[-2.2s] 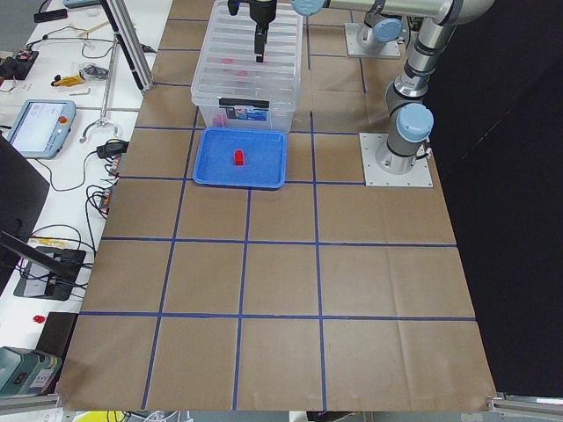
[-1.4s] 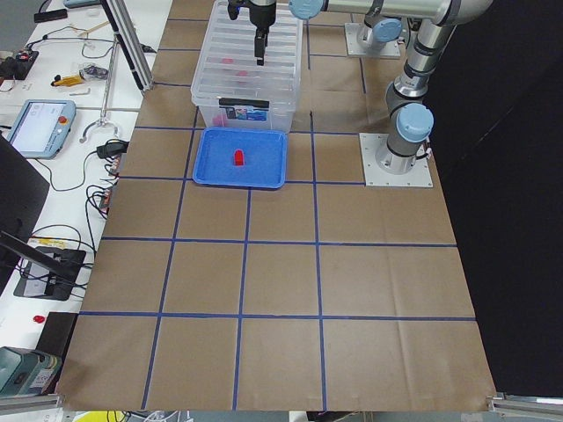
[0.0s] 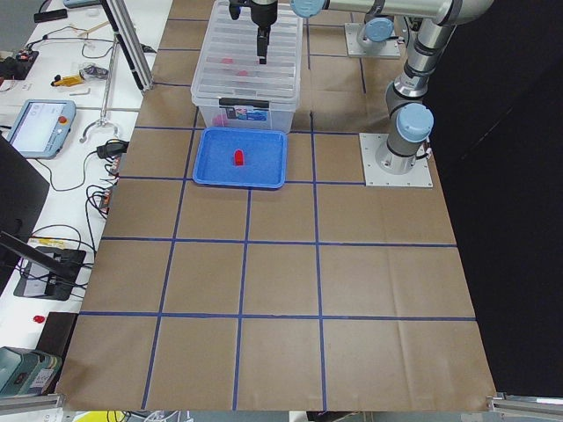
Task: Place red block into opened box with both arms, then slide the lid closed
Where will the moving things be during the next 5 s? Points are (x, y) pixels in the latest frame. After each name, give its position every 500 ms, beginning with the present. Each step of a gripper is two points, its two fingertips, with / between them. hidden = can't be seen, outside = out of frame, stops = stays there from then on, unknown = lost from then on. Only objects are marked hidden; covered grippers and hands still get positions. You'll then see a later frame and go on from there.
clear ribbed box lid: (252, 48) (252, 47) (252, 46) (253, 39) (254, 33) (255, 27) (255, 21) (256, 17) stops
robot's left gripper: (263, 64)/(266, 46) (263, 64)/(266, 46) (264, 64)/(267, 47) (265, 67)/(268, 49) (262, 70)/(269, 53) (253, 76)/(268, 61) (244, 95)/(265, 82) (234, 111)/(258, 103) (229, 135)/(254, 131) (230, 147)/(254, 143) (229, 154)/(252, 151)
robot's right gripper: (266, 3)/outside (268, 11)/outside (268, 9)/outside (268, 3)/outside outside outside outside outside outside outside outside

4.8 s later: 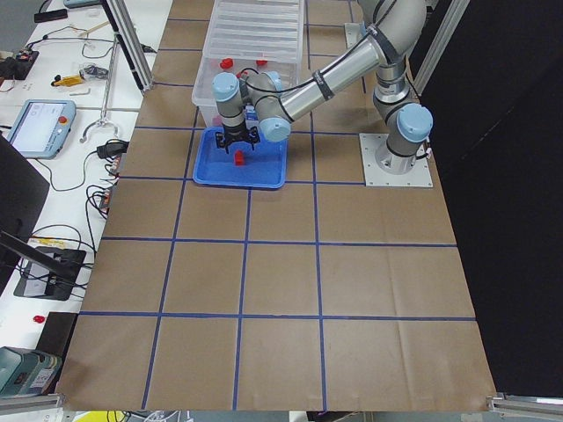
red block: (238, 157) (238, 153) (238, 149) (238, 145) (248, 120) (259, 94) (262, 80) (256, 83) (252, 88) hidden hidden
robot's left gripper: (230, 151)/(253, 148) (230, 157)/(252, 154) (235, 159)/(248, 157) (235, 149)/(244, 148) (251, 117)/(261, 116) (259, 94)/(269, 93) (261, 80)/(270, 79) (254, 85)/(263, 84) (248, 97)/(256, 96) (247, 106)/(255, 105) (245, 105)/(260, 103)

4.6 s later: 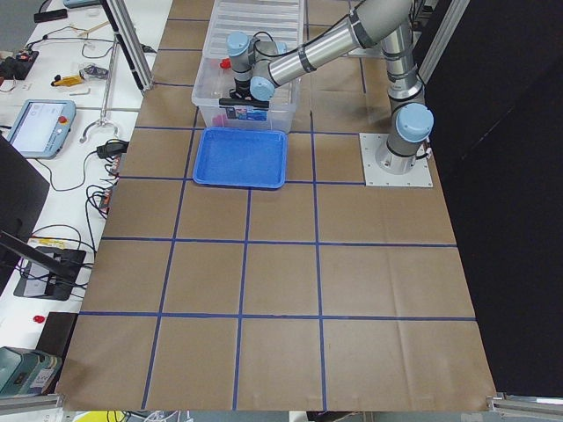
robot's left gripper: (248, 107)/(256, 107) (244, 102)/(262, 100) (253, 77)/(275, 73) (259, 59)/(282, 50) (253, 66)/(268, 51) (254, 71)/(260, 54) (254, 69)/(256, 51) (256, 70)/(255, 51) (254, 74)/(252, 55) (256, 66)/(255, 47) (255, 69)/(254, 50)

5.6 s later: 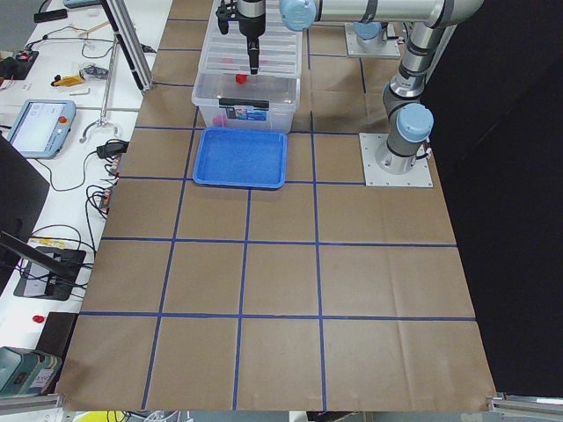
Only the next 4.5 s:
clear ribbed box lid: (254, 28) (254, 33) (253, 38) (252, 43) (252, 46) stops
robot's left gripper: (255, 74)/(253, 55) (259, 73)/(258, 54) (258, 74)/(256, 55) (258, 72)/(257, 54) (260, 63)/(260, 45) (272, 49)/(272, 32) (272, 42)/(274, 24) (268, 45)/(269, 27) (272, 48)/(273, 30) (269, 50)/(270, 31)
robot's right gripper: outside outside outside outside (267, 3)/outside (265, 2)/outside outside outside outside outside

